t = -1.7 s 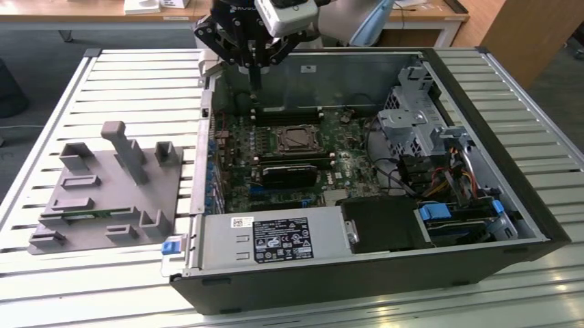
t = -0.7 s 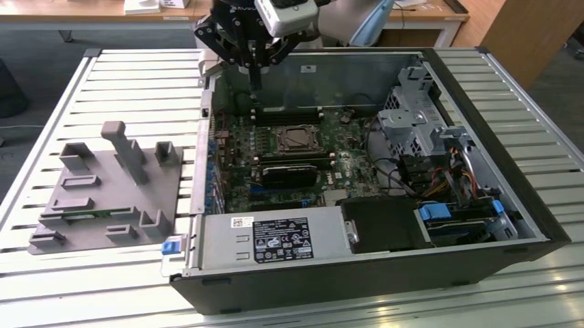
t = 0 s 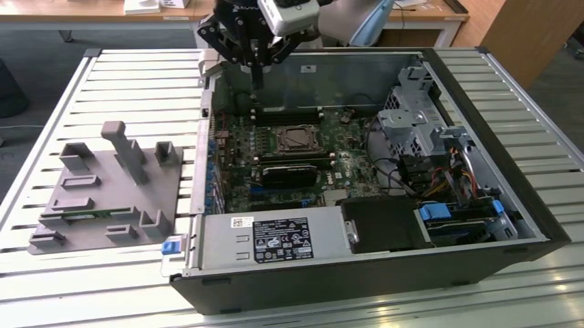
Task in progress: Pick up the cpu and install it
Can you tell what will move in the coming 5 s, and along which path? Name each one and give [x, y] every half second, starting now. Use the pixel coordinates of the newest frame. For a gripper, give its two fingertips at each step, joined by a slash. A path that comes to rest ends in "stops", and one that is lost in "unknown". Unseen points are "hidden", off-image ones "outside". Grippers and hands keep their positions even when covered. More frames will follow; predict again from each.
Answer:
gripper: [259, 93]/[259, 93] [267, 92]/[267, 92] [274, 95]/[273, 95] [279, 97]/[279, 97] [285, 100]/[284, 100] [288, 104]/[287, 104] [293, 106]/[292, 106] [293, 106]/[293, 106] [297, 109]/[296, 109] [297, 113]/[297, 113] [298, 114]/[297, 114]

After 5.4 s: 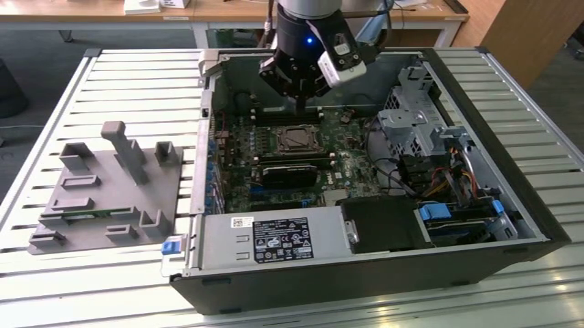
gripper: [299, 117]/[299, 117] [300, 120]/[300, 120] [300, 124]/[300, 124] [301, 127]/[301, 127] [302, 130]/[302, 130] [302, 133]/[302, 133] [302, 136]/[302, 136] [302, 139]/[302, 139] [302, 141]/[301, 141] [301, 144]/[301, 144] [301, 146]/[300, 146]

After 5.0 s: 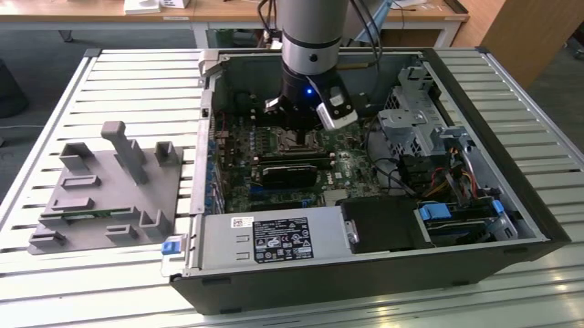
gripper: [301, 146]/[300, 146] [298, 146]/[298, 146] [295, 147]/[294, 147] [294, 150]/[294, 150] [293, 152]/[293, 152] [291, 153]/[291, 153] [289, 155]/[289, 155] [287, 153]/[287, 153] stops

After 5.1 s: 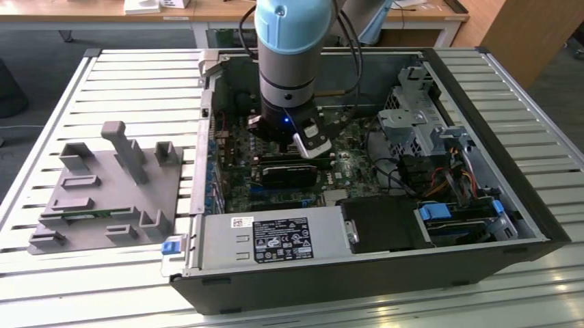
gripper: [283, 152]/[283, 152] [283, 153]/[282, 153] [283, 152]/[282, 152] [283, 149]/[282, 149] [283, 148]/[282, 148] [283, 147]/[283, 147] [283, 141]/[283, 141] [283, 136]/[283, 136] [286, 134]/[286, 134] [291, 136]/[291, 136] [292, 140]/[292, 140]

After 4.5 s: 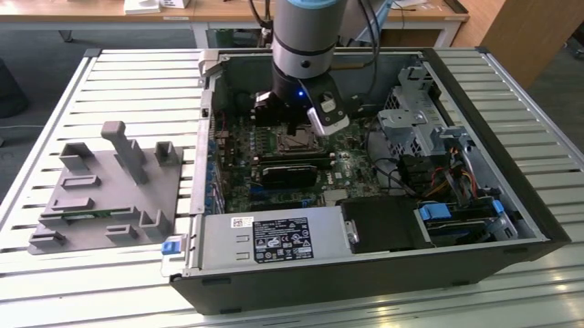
gripper: [291, 136]/[291, 136] [292, 140]/[292, 140] [292, 145]/[292, 145] [288, 148]/[288, 148] [285, 152]/[284, 152] [285, 156]/[284, 156] [283, 158]/[283, 158] [280, 159]/[280, 159] stops

